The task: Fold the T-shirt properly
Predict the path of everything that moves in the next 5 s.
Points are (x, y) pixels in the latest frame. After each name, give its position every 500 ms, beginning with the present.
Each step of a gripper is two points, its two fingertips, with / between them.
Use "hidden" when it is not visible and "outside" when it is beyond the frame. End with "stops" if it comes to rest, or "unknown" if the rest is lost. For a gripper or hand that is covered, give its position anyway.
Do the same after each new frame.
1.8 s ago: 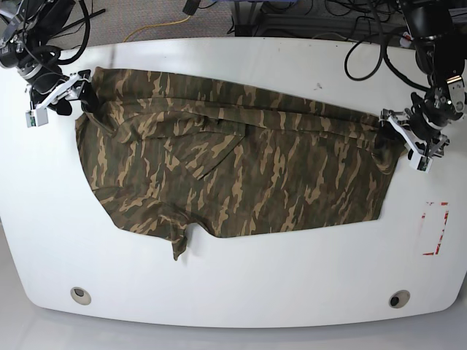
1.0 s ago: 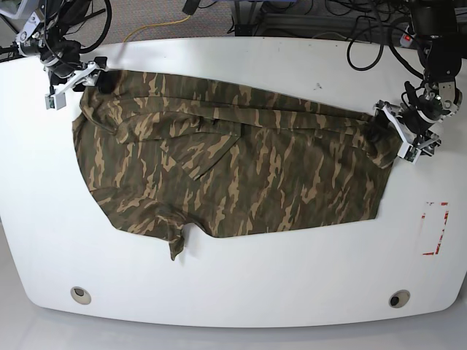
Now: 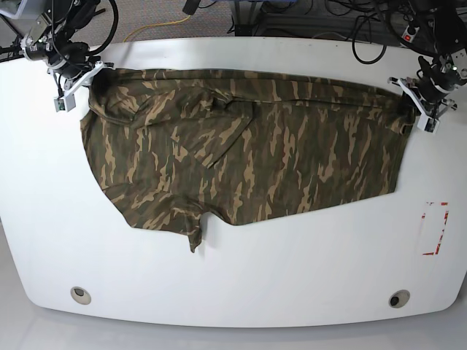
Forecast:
camouflage T-shirt: (232, 144) (236, 118) (238, 117) (240, 116) (241, 115) (241, 115) (241, 115) (241, 115) (241, 116) (237, 117) (239, 133)
robot's left gripper: (411, 117)/(406, 115) (422, 79)/(416, 78) (456, 92)/(424, 87) outside/(444, 115) (453, 150)/(420, 148) (453, 155)/(420, 155) (457, 154)/(424, 153) (437, 161)/(406, 162) (414, 164)/(386, 164) (384, 166)/(378, 165) (393, 177)/(392, 177)
robot's right gripper: (98, 87)/(96, 86) (93, 71)/(91, 71) (94, 76)/(72, 77) (91, 87)/(70, 88) (100, 142)/(79, 143) (115, 193)/(97, 193) (141, 190)/(125, 189) (151, 190)/(145, 190) (146, 189)/(146, 189) (141, 196)/(140, 196) (129, 212)/(129, 212)

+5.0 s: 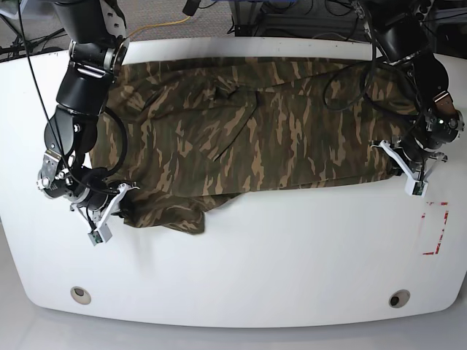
camouflage T-shirt: (239, 133) (250, 129) (266, 108) (264, 106) (264, 106) (261, 108) (244, 120) (238, 125) (241, 125) (242, 125) (244, 126)
robot's left gripper: (393, 177)/(392, 177) (410, 160)/(408, 160) (417, 134)/(415, 133) (436, 127)/(406, 118) (432, 94)/(410, 84) (417, 94)/(396, 84) (402, 128)/(381, 118) (430, 169)/(406, 159) (412, 176)/(392, 171) (384, 163)/(365, 156) (375, 153)/(365, 148)
robot's right gripper: (129, 212)/(129, 212) (116, 192)/(115, 192) (121, 136)/(120, 136) (128, 122)/(106, 129) (149, 134)/(125, 143) (148, 136)/(135, 138) (119, 142)/(108, 142) stops

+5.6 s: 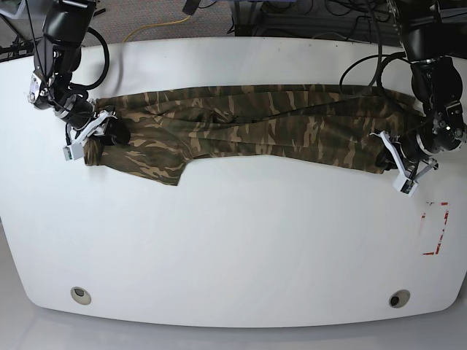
camouflage T-shirt: (249, 128) (262, 139) (274, 155) (263, 142) (252, 133) (250, 130) (255, 128) (263, 128) stops
robot's left gripper: (381, 173)/(380, 173) (389, 216)/(387, 215) (402, 247)/(400, 246) (394, 210)/(392, 209) (413, 170)/(411, 169) (419, 148)/(411, 143) (440, 146)/(416, 137) (457, 143)/(433, 140) (457, 128)/(436, 130) (449, 118)/(430, 123) (441, 133)/(422, 137)
robot's right gripper: (124, 142)/(112, 142) (124, 142)/(113, 142) (125, 142)/(114, 142) (125, 142)/(114, 142) (125, 142)/(114, 142) (126, 142)/(115, 142) (122, 142)/(108, 144) (123, 154)/(98, 159) (161, 145)/(136, 153) (181, 131)/(156, 141) (180, 128)/(155, 138)

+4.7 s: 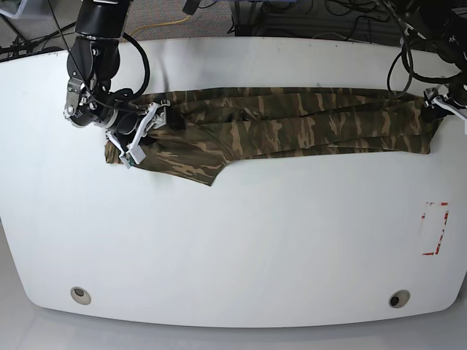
camouflage T-shirt: (263, 128) (263, 128) (262, 129) (260, 130) (254, 130) (233, 135) (219, 138) stops
robot's left gripper: (449, 119)/(430, 125) (438, 130)/(419, 134) (431, 139)/(412, 140) (416, 139)/(412, 139) (411, 140)/(408, 139) (329, 155)/(326, 153) (284, 159)/(281, 156) (248, 169)/(224, 151) (306, 191)/(279, 176) (359, 165)/(333, 154) (345, 150)/(321, 140)
robot's right gripper: (179, 129)/(155, 139) (179, 128)/(155, 138) (175, 129)/(151, 138) (175, 129)/(151, 138) (175, 129)/(151, 139) (175, 130)/(151, 139) (174, 130)/(150, 139) (174, 130)/(149, 139) (168, 142)/(142, 152) (105, 150)/(87, 146) (128, 138)/(113, 131)

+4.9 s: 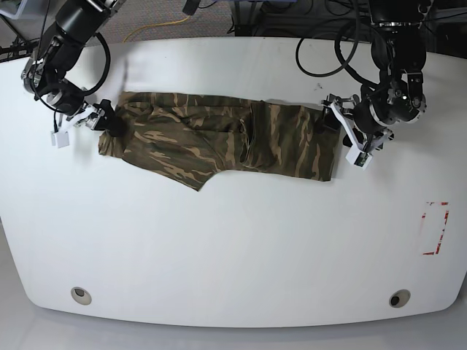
camouflage T-shirt: (217, 139) (218, 139) (219, 139) (221, 145) (230, 151) (261, 155) (261, 155) (261, 155) (260, 154) (259, 153) (263, 151)
robot's left gripper: (344, 149)/(320, 139) (346, 164)/(320, 151) (344, 162)/(318, 151) (328, 156)/(309, 150) (327, 154)/(308, 148) (322, 153)/(303, 148) (321, 154)/(303, 149) (387, 157)/(366, 154) (435, 150)/(414, 147) (425, 141)/(405, 138) (424, 133)/(404, 130)
robot's right gripper: (122, 136)/(107, 130) (151, 138)/(136, 135) (139, 139)/(138, 138) (134, 147)/(133, 147) (180, 168)/(178, 169) (255, 163)/(254, 164) (285, 161)/(262, 178) (311, 148)/(289, 168) (287, 129)/(265, 153) (288, 109)/(268, 137) (271, 132)/(270, 133)

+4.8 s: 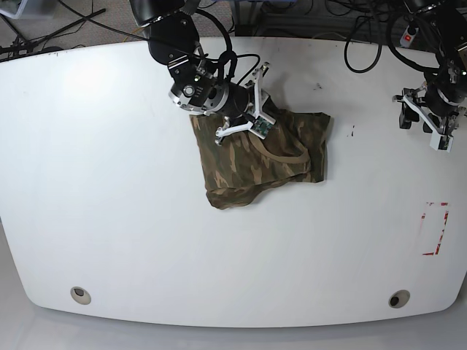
camouflage T-shirt: (258, 153) (271, 149) (284, 145) (285, 144) (280, 142) (273, 139) (266, 136) (264, 134) stops
robot's left gripper: (425, 137)/(405, 134) (419, 130)/(399, 127) (381, 139)/(362, 135) (392, 176)/(373, 175) (357, 173)/(353, 173) (338, 160)/(333, 159) (335, 154)/(331, 153) (332, 152)/(327, 151) (367, 151)/(362, 151) (397, 150)/(392, 149) (387, 162)/(382, 161)
robot's right gripper: (275, 120)/(271, 126) (274, 138)/(273, 139) (310, 155)/(309, 156) (309, 151)/(308, 152) (310, 149)/(309, 150) (316, 157)/(315, 159) (315, 149)/(314, 150) (325, 132)/(312, 147) (336, 137)/(320, 159) (299, 159)/(281, 176) (286, 141)/(280, 146)

